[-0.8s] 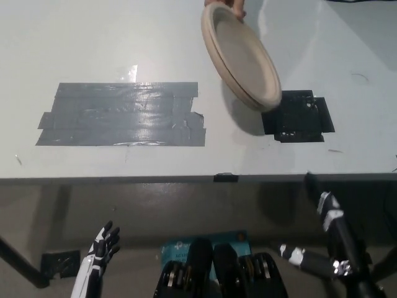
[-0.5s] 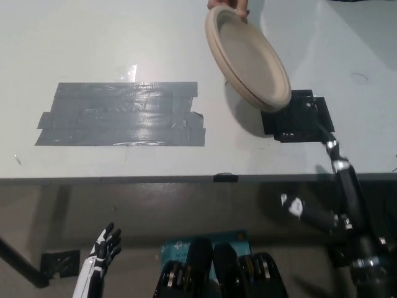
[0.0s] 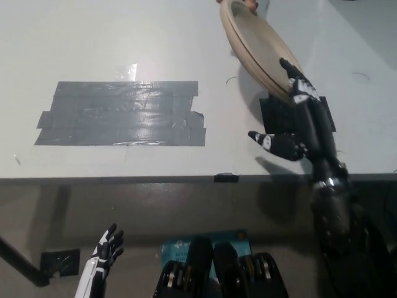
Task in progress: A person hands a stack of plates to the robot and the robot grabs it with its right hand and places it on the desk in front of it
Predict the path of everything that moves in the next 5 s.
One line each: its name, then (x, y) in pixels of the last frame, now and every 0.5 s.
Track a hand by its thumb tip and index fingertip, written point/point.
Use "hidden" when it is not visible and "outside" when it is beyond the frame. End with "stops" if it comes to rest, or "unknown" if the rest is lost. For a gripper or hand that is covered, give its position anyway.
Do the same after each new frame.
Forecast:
stack of beige paper plates: (263, 51) (251, 53) (257, 57) (252, 45) (256, 31) (306, 21) (317, 66) (302, 104) (295, 103) (290, 104) (290, 110)
left robot hand: (106, 243)/(115, 225) (110, 243)/(118, 223) (110, 243)/(118, 224) (111, 241)/(120, 222) (113, 240)/(122, 220) (113, 239)/(122, 220) (113, 238)/(123, 219) (114, 237)/(124, 218) (115, 238)/(125, 220) (116, 239)/(125, 222) (117, 240)/(126, 224)
right robot hand: (249, 133)/(281, 60) (242, 98)/(265, 22) (247, 84)/(263, 27) (247, 66)/(265, 33) (251, 45)/(273, 28) (293, 30)/(315, 11) (306, 79)/(318, 69) (295, 127)/(301, 119) (288, 131)/(295, 94) (284, 137)/(292, 73) (292, 145)/(300, 73)
human hand: (252, 10)/(225, 6) (233, 17)/(207, 14) (242, 16)/(213, 16) (236, 17)/(214, 18) (231, 17)/(215, 20) outside outside outside outside outside outside

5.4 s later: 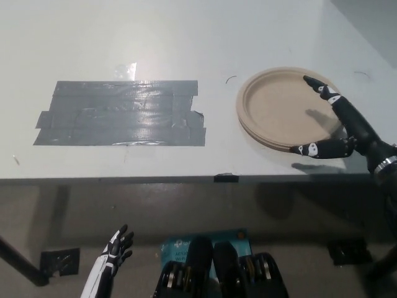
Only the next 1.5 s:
left robot hand: (117, 241)/(126, 225) (119, 228)/(129, 213) (120, 223)/(129, 206) (119, 225)/(128, 207)
right robot hand: (290, 150)/(304, 77) (311, 174)/(328, 88) (311, 216)/(332, 127) (293, 238)/(323, 169)

